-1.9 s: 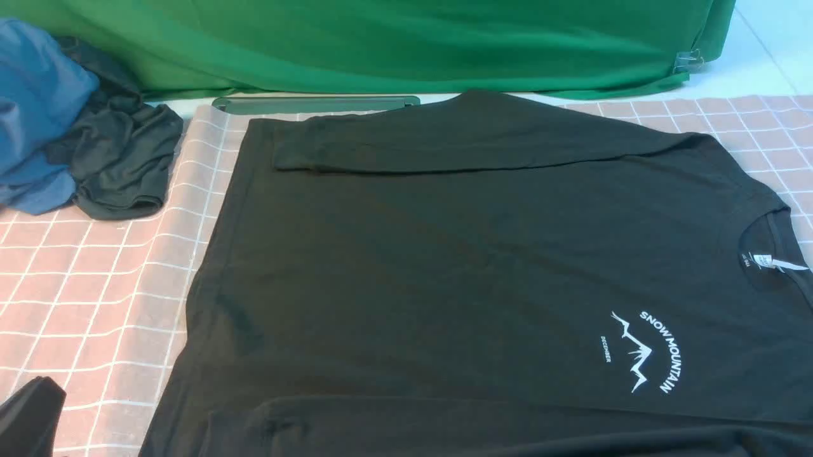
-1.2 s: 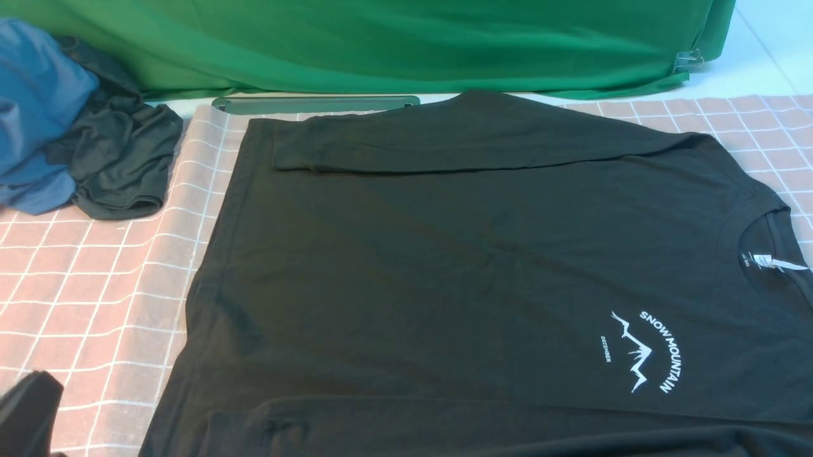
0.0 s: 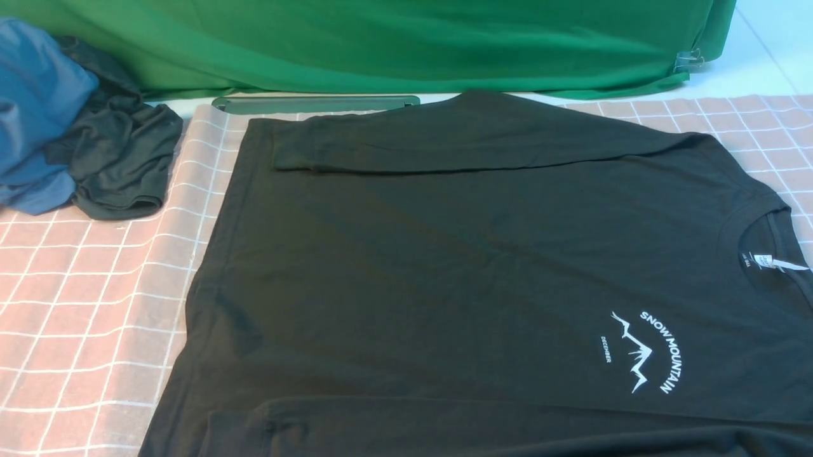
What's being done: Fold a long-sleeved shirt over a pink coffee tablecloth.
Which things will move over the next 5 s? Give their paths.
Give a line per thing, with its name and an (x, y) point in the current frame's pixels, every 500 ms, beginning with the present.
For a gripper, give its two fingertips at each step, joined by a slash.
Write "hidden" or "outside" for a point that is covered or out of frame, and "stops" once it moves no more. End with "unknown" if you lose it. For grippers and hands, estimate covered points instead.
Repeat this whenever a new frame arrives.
dark long-sleeved shirt: (485, 292) (485, 292) (485, 292) (485, 292) (485, 292) (485, 292) (484, 291) (478, 289) (474, 287) (469, 284) (465, 281)
robot's left gripper: outside outside (189, 430)/(191, 430) (196, 441)/(205, 440) (194, 419)/(248, 417) (221, 432)/(226, 432) (228, 287)/(231, 287) (256, 178)/(260, 178) (269, 147)/(273, 147) (284, 124)/(287, 125) (272, 101)/(287, 104)
robot's right gripper: outside outside outside (774, 293)/(778, 292) (744, 285)/(748, 284) (744, 284)/(749, 282) (743, 280)/(748, 278) (741, 268)/(748, 266) stops

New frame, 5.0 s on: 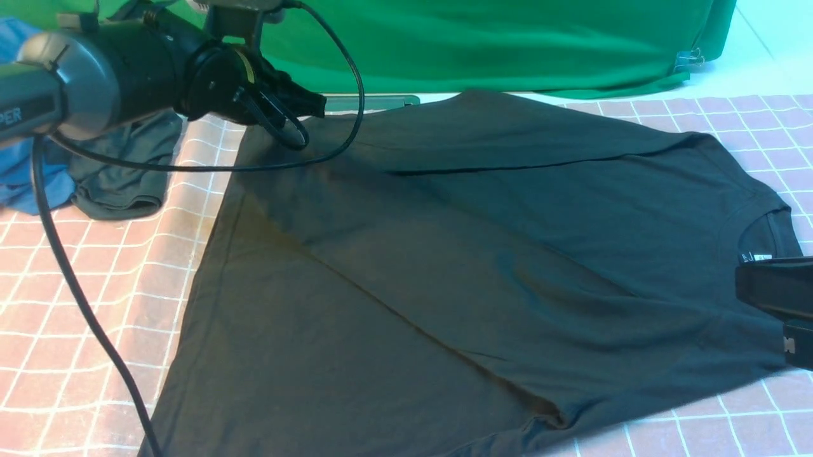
dark long-sleeved shirt: (465, 281) (465, 281) (465, 281) (465, 281) (465, 281) (471, 285) (475, 288) (479, 291) (494, 305) stops
robot's left gripper: (272, 101)/(287, 104) (313, 214)/(317, 213) (540, 405)/(544, 406) (551, 411)/(612, 419) (593, 421)/(598, 422) outside outside outside outside outside (388, 198)/(389, 198)
robot's right gripper: (741, 274)/(749, 271) (773, 287)/(777, 286) outside outside (802, 301)/(806, 301) (764, 297)/(786, 295) (716, 341)/(758, 338) (767, 369)/(772, 368) outside (810, 429)/outside outside

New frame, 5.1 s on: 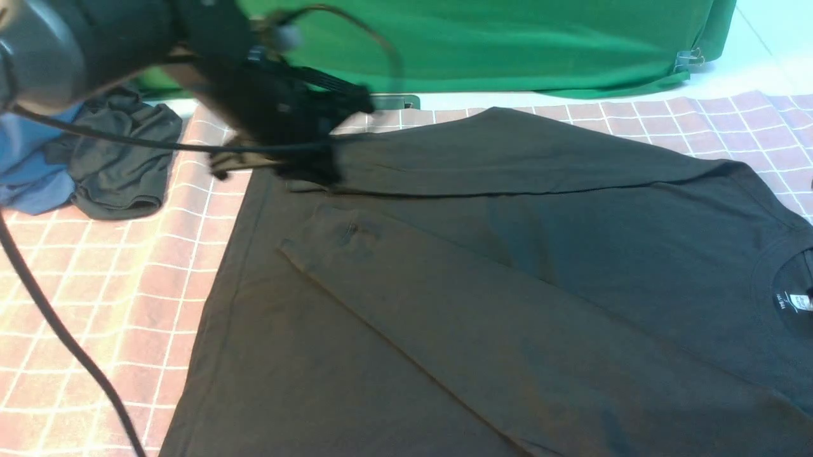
robot's left gripper: (338, 176)/(339, 176) (279, 162)/(308, 150) (278, 173)/(310, 165) (295, 181)/(318, 177) (295, 138)/(297, 138) (279, 109)/(281, 109) (257, 197)/(258, 196) (250, 257)/(252, 256) (245, 304)/(254, 301) (143, 389)/(186, 381) outside
robot's right gripper: outside (802, 316)/(807, 315) (802, 314)/(807, 314) (801, 314)/(807, 314) (801, 314)/(807, 313) (799, 299)/(805, 298) (797, 283)/(805, 281) (796, 266)/(805, 265) (795, 266)/(805, 264) (795, 274)/(806, 272) (794, 273)/(807, 271)

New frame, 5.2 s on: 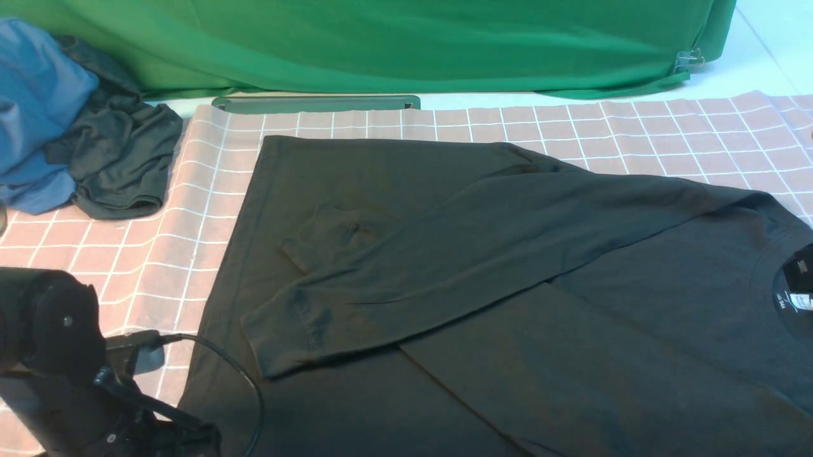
dark long-sleeved shirt: (495, 316) (495, 316) (495, 316) (495, 311) (494, 286) (493, 261) (493, 251) (493, 251) (493, 250) (492, 240) (490, 226)
robot's left gripper: outside outside outside outside (165, 324)/(169, 323) (217, 190)/(221, 188) (248, 183)/(250, 182) (247, 187)/(250, 186) (245, 185)/(248, 184) (222, 154)/(225, 152) (232, 123)/(234, 121)
robot's right gripper: (793, 272)/(807, 271) (796, 357)/(808, 355) outside outside (795, 376)/(799, 376) (755, 237)/(759, 237) (673, 222)/(713, 214) (588, 252)/(611, 227) (593, 245)/(595, 242) (589, 168)/(592, 165) (570, 136)/(572, 133)

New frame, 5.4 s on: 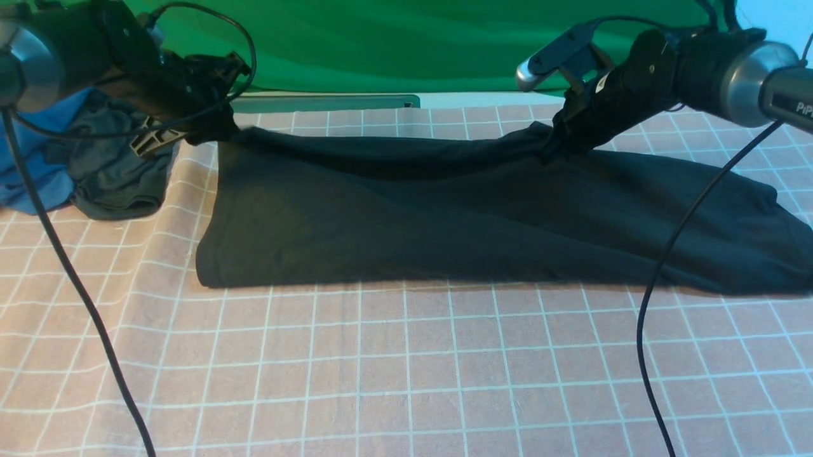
robot's left gripper: (231, 131)/(236, 127) (230, 124)/(249, 115) (347, 193)/(348, 193) (356, 129)/(357, 129) (290, 105)/(291, 105) (226, 131)/(240, 127) (234, 156)/(253, 152) (248, 143)/(249, 143) (242, 112)/(243, 112) (229, 162)/(256, 160) (255, 159)/(267, 160)
robot's right gripper: (555, 140)/(558, 137) (556, 109)/(574, 101) (541, 132)/(543, 131) (529, 139)/(531, 138) (548, 175)/(550, 174) (560, 146)/(562, 145) (557, 130)/(559, 129) (565, 87)/(568, 86) (549, 126)/(575, 116) stops

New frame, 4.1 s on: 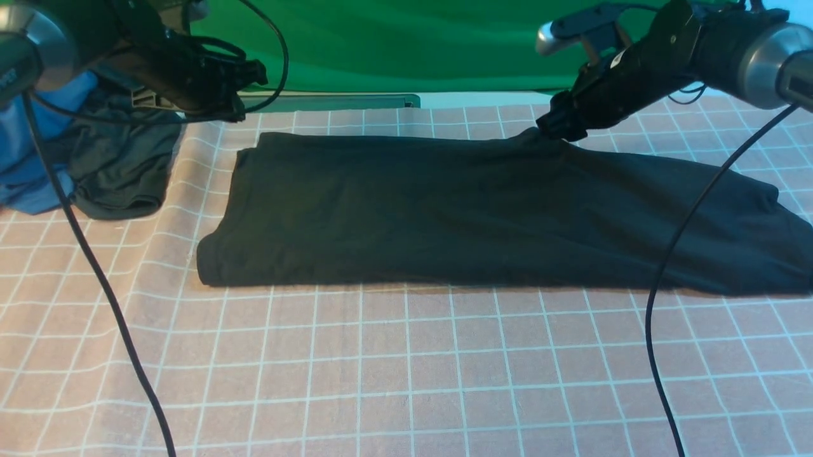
dark long-sleeved shirt: (489, 215) (491, 213) (493, 212) stops
robot's left gripper: (242, 113)/(243, 113) (226, 165)/(259, 162) (263, 159)/(267, 160) (254, 121)/(256, 121) (263, 114)/(266, 114) (269, 92)/(272, 92) (249, 111)/(278, 108) (229, 191)/(234, 190) (208, 226)/(269, 219) (239, 260)/(247, 259) (216, 234)/(220, 234)
robot's right gripper: (548, 129)/(574, 119) (547, 131)/(574, 121) (547, 129)/(572, 116) (537, 136)/(569, 116) (540, 156)/(544, 154) (565, 123)/(570, 120) (567, 105)/(589, 95) (674, 83)/(677, 81) (674, 82)/(677, 81) (696, 78)/(700, 77) (805, 211)/outside

